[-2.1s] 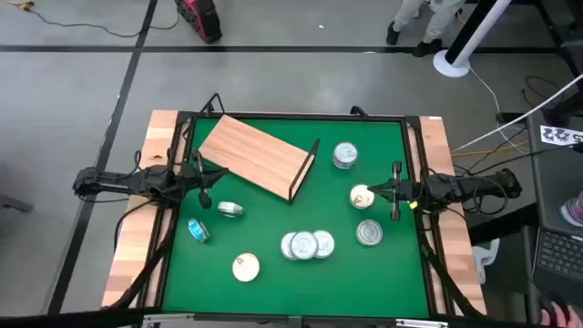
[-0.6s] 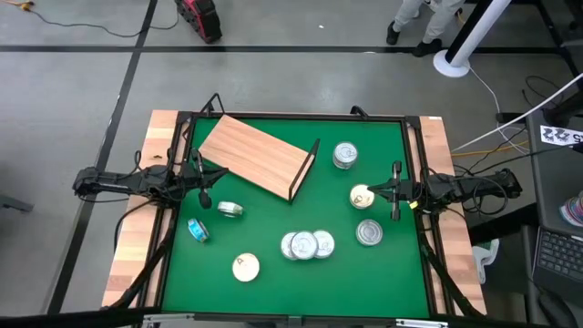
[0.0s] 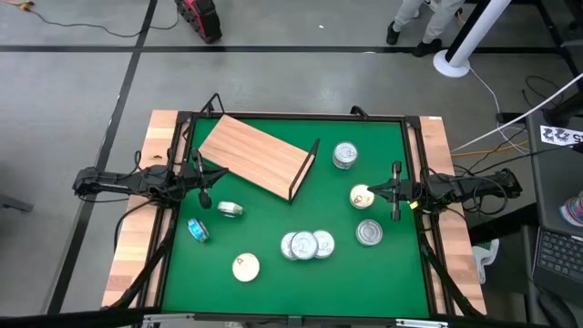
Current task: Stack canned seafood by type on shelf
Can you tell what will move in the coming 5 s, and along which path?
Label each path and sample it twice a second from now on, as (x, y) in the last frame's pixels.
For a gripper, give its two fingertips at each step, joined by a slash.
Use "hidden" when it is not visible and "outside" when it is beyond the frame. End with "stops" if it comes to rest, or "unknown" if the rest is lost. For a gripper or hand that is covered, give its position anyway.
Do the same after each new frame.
robot's left gripper: (228, 170)/(229, 171) (228, 170)/(228, 171) (227, 168)/(227, 168) (225, 164)/(226, 167) (223, 158)/(224, 171) (241, 171)/(241, 186) (236, 195)/(235, 209) (231, 198)/(229, 212) (232, 200)/(229, 214) (233, 205)/(231, 213) (251, 190)/(250, 198)

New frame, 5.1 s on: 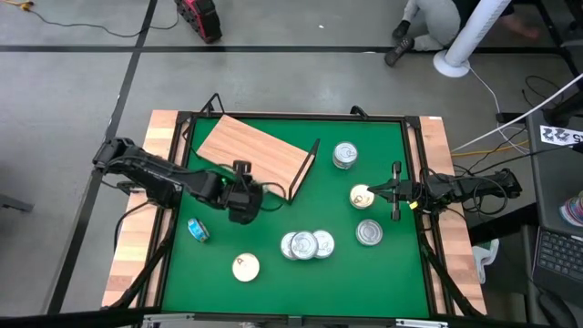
green-labelled silver can: hidden (276, 160) (287, 161) (291, 157) (291, 157) (294, 157) (294, 159) (293, 161) stops
robot's left gripper: (256, 181)/(256, 189) (274, 151)/(274, 159) (284, 155)/(284, 162) (290, 156)/(289, 163) (289, 156)/(288, 163) (293, 154)/(292, 164) (292, 158)/(290, 169) (292, 158)/(290, 170) (288, 165)/(285, 177) (268, 168)/(272, 182) (254, 190)/(256, 206)

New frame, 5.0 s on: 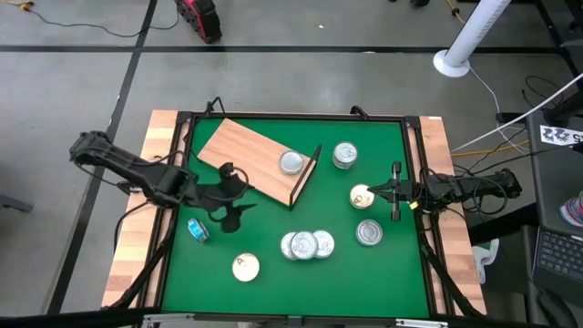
blue-labelled can: (198, 231) (198, 231) hidden hidden hidden hidden hidden (252, 168) (261, 151) stops
robot's left gripper: (254, 190)/(256, 206) (209, 214)/(202, 228) (203, 222)/(192, 233) (202, 227)/(190, 238) (201, 224)/(190, 235) (203, 227)/(197, 234) (229, 208)/(226, 216) (256, 161)/(255, 169) (258, 148)/(257, 155) (261, 150)/(259, 159) (262, 148)/(260, 161)

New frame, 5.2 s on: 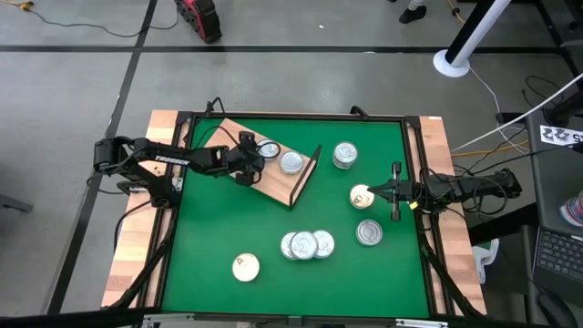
robot's left gripper: (261, 148)/(261, 161) (267, 154)/(270, 168) (277, 199)/(278, 216) (305, 246)/(303, 263) (314, 262)/(313, 274) (310, 258)/(309, 270) (308, 254)/(307, 265) (307, 248)/(307, 258) stops
robot's right gripper: (367, 190)/(367, 189) (367, 191)/(367, 191) (370, 199)/(369, 193) stops

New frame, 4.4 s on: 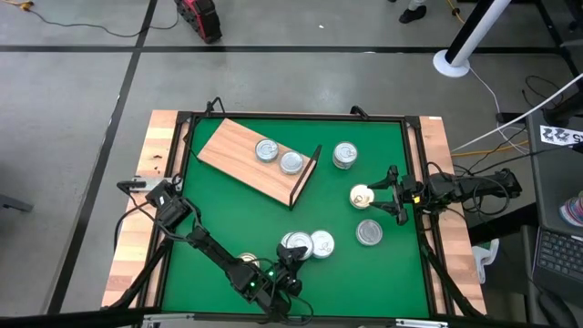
silver can with ridged lid: (300, 246) (302, 243) (302, 239) (291, 218) (263, 170) (259, 153) (263, 145) stops
robot's left gripper: (307, 248)/(307, 257) (308, 250)/(308, 255) (310, 246)/(311, 251) (300, 225)/(302, 230) (267, 168)/(269, 175) (260, 144)/(259, 151) (269, 142)/(269, 149) (273, 146)/(272, 153) (273, 146)/(272, 154) stops

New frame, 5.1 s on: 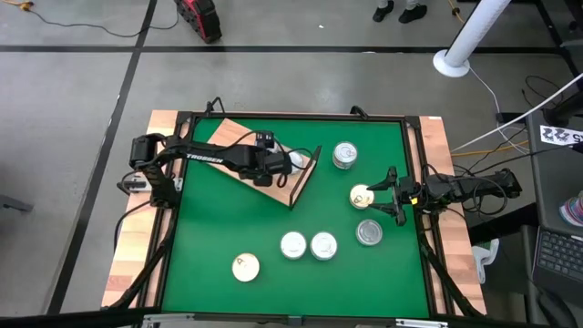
silver pull-tab can: (323, 246) (323, 246) (323, 246) (323, 246) (323, 246) (323, 246) (321, 243) (319, 239) (317, 236) (317, 233) (319, 231)
robot's left gripper: (271, 146)/(270, 159) (273, 154)/(274, 169) (276, 187)/(277, 203) (297, 219)/(300, 236) (322, 249)/(321, 267) (321, 253)/(318, 266) (316, 248)/(314, 257) (316, 248)/(314, 253) (316, 249)/(316, 249) (320, 247)/(320, 247) (325, 241)/(325, 241)
robot's right gripper: (369, 204)/(367, 189) (369, 204)/(367, 189) (370, 205)/(367, 190) (375, 211)/(369, 196) (366, 218)/(360, 201) (354, 221)/(348, 203) (343, 235)/(335, 218) (345, 255)/(337, 238) (342, 254)/(336, 239) (338, 251)/(333, 236) (335, 245)/(332, 230)

